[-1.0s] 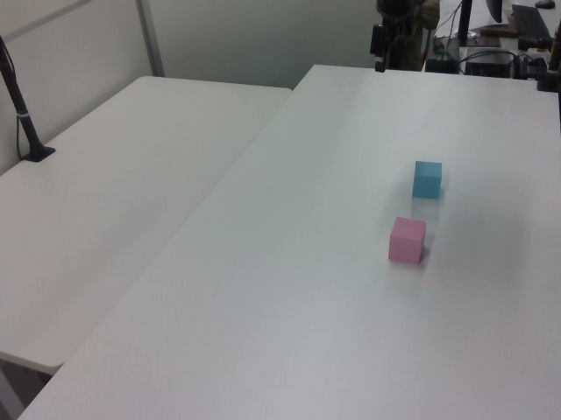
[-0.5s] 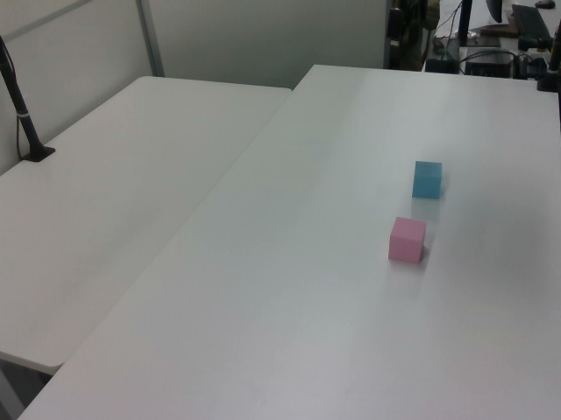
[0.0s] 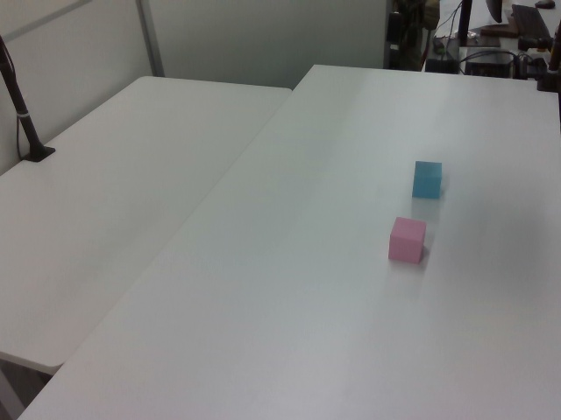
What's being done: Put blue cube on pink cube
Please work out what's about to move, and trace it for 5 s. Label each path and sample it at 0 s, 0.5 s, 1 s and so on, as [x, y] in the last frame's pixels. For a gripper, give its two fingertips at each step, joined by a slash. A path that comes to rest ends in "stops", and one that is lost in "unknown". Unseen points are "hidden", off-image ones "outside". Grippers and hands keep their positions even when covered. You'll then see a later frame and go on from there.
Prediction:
blue cube: [427, 179] [427, 179] [427, 179] [427, 179] [427, 179] [427, 179] [428, 173] [420, 146] [414, 173] [405, 209] [404, 217]
gripper: [411, 47]/[396, 60] [416, 54]/[405, 68] [431, 78]/[426, 93] [426, 122]/[423, 140] [427, 147]/[428, 167] [426, 162]/[427, 180] [427, 160]/[428, 173] [423, 114]/[422, 126] [413, 159]/[410, 175] [404, 198]/[401, 216] [404, 200]/[400, 222]

